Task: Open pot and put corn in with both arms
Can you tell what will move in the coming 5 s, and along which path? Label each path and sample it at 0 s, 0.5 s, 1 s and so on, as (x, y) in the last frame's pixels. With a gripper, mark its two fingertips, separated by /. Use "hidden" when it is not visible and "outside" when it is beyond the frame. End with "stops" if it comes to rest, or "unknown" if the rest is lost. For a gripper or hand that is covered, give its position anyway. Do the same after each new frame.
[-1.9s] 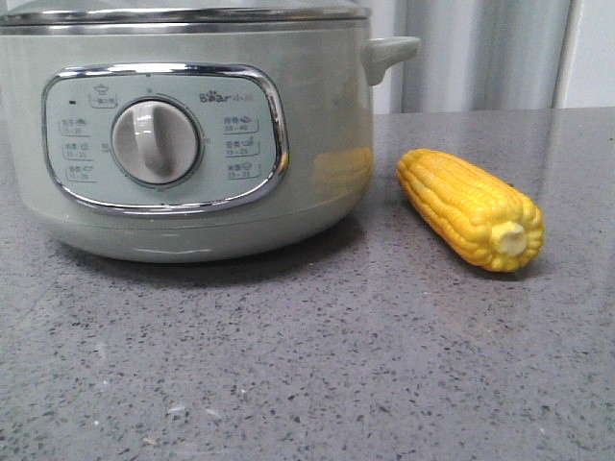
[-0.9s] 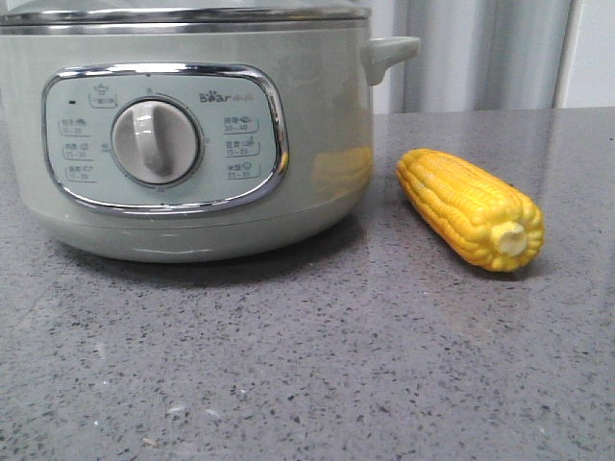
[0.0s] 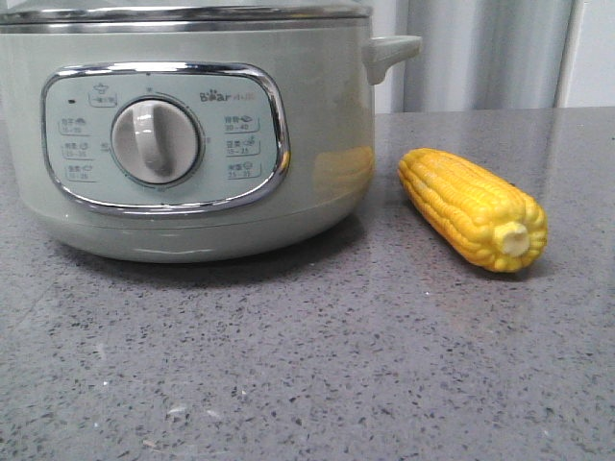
glass pot lid with metal rim: (183, 10) (183, 10) (183, 10) (183, 10) (183, 10) (183, 10) (183, 10) (179, 8) (163, 1) hidden hidden

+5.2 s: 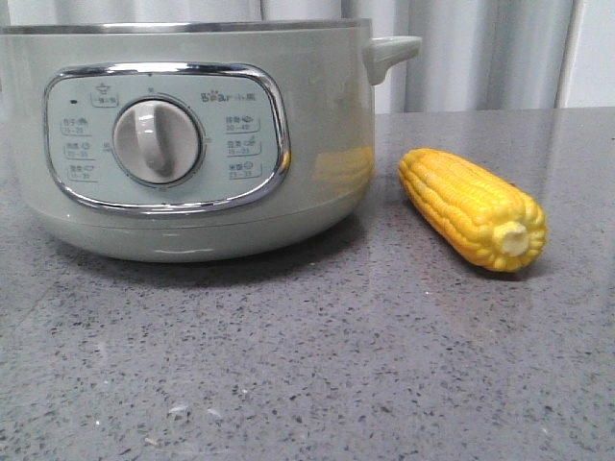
glass pot lid with metal rim: hidden hidden (2, 194) (11, 218) (15, 226) stops
right gripper: outside outside outside (546, 129)/(592, 133) (490, 133)/(568, 143) (429, 179)/(517, 182) (427, 223)/(513, 211) outside outside outside outside

